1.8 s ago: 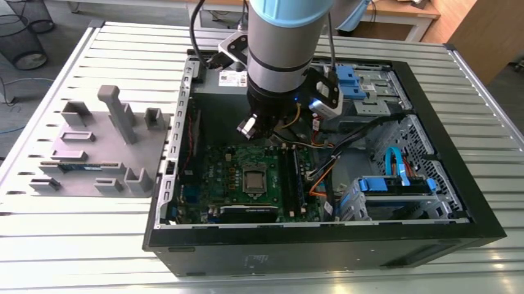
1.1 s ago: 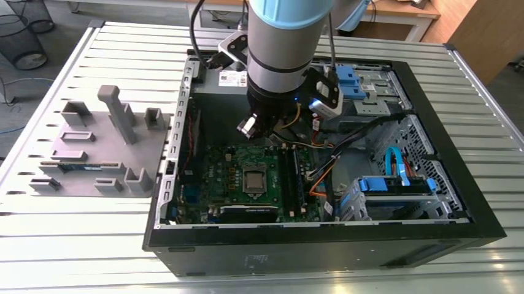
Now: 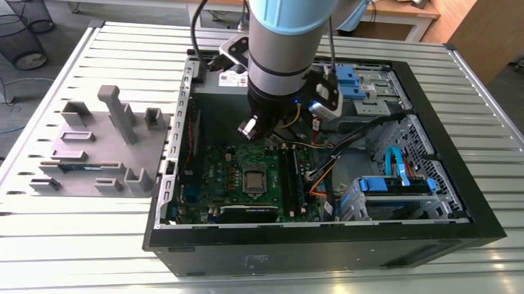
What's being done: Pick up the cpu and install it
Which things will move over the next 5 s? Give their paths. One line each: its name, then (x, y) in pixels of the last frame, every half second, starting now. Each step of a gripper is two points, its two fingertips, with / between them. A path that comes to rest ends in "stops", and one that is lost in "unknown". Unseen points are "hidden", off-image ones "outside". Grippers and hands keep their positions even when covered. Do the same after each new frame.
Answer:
gripper: (268, 134)/(268, 135) (270, 134)/(270, 135) (271, 135)/(271, 135) (271, 136)/(271, 137) (271, 141)/(271, 141) (271, 147)/(271, 147) (271, 153)/(270, 153) (270, 159)/(270, 159) (270, 160)/(270, 160) (271, 162)/(271, 162) (273, 163)/(273, 163)

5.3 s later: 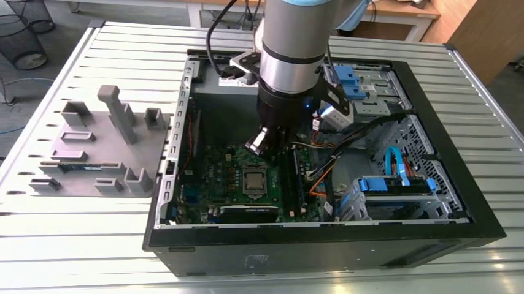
gripper: (275, 164)/(275, 165) (276, 166)/(275, 166) (276, 166)/(275, 167) (275, 168)/(275, 169) (275, 170)/(275, 170) (275, 172)/(274, 172) stops

